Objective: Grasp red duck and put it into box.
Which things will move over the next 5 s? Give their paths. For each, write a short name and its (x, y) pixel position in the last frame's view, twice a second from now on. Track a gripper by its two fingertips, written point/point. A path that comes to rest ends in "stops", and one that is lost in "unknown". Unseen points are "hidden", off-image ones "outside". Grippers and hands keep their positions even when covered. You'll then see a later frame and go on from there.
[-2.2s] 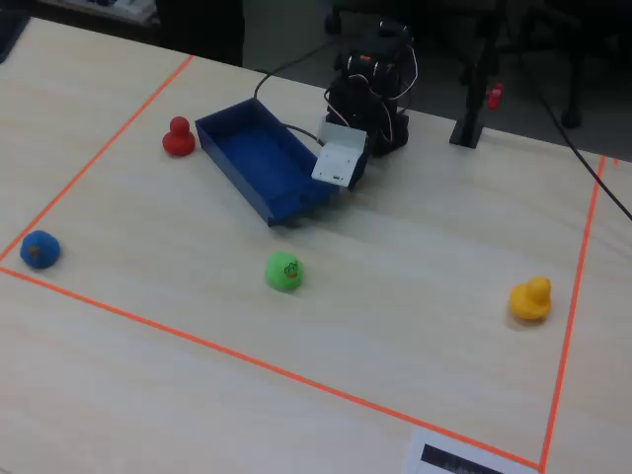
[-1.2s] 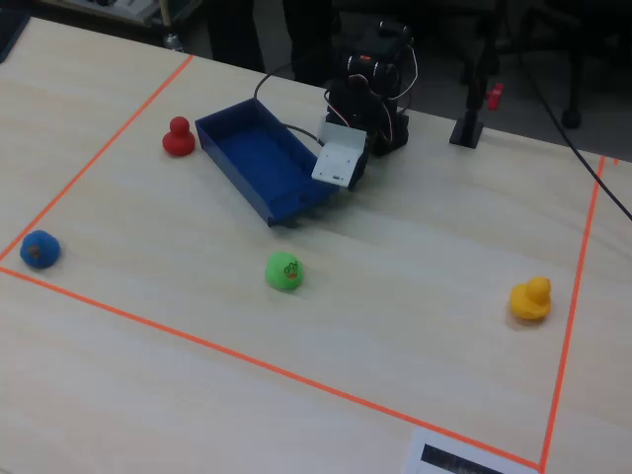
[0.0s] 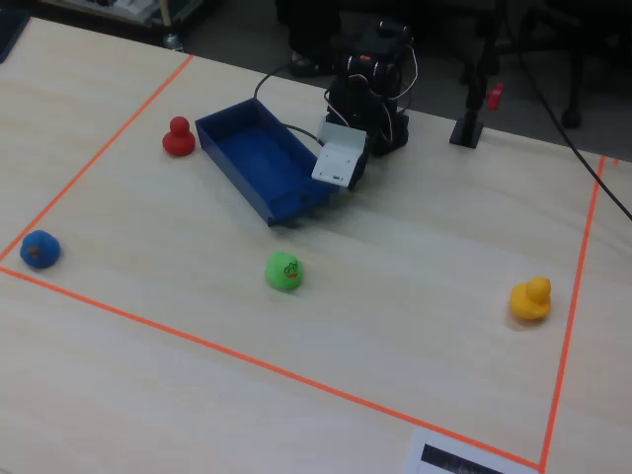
gripper: (340, 187)/(346, 189) (340, 187)/(346, 189) (340, 187)/(345, 188) (328, 193)/(329, 193) (294, 130)/(294, 130) (155, 79)/(157, 85) (112, 82)/(109, 95) (146, 92)/(141, 108) (180, 105)/(177, 124) (176, 111)/(174, 130) (176, 116)/(173, 135)

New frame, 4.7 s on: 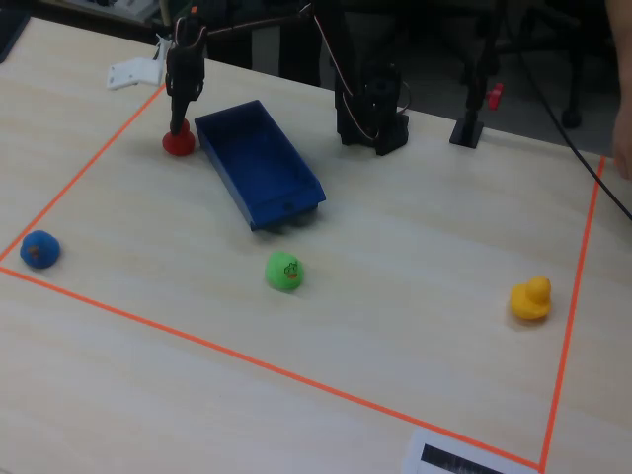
red duck: (179, 138) (179, 138) (178, 134) (178, 129) (165, 105) (208, 99) (243, 111) (249, 126) (260, 140) stops
gripper: (174, 116)/(172, 135) (178, 119)/(175, 138) (178, 121)/(176, 136) (175, 119)/(175, 123) (158, 96)/(156, 99) (210, 90)/(211, 94) (252, 103)/(255, 107) (245, 119)/(248, 125) (240, 119)/(247, 130) (252, 128)/(258, 134) (325, 149)/(326, 149)

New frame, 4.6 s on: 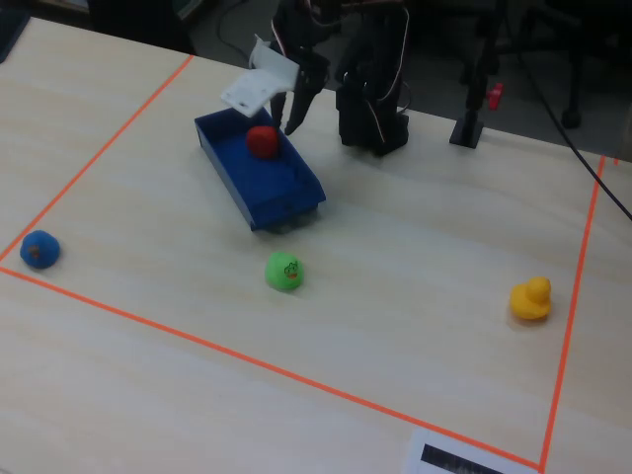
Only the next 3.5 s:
gripper: (273, 132)/(278, 135) (329, 155)/(329, 155) (340, 182)/(340, 182) (347, 188)/(347, 188) stops

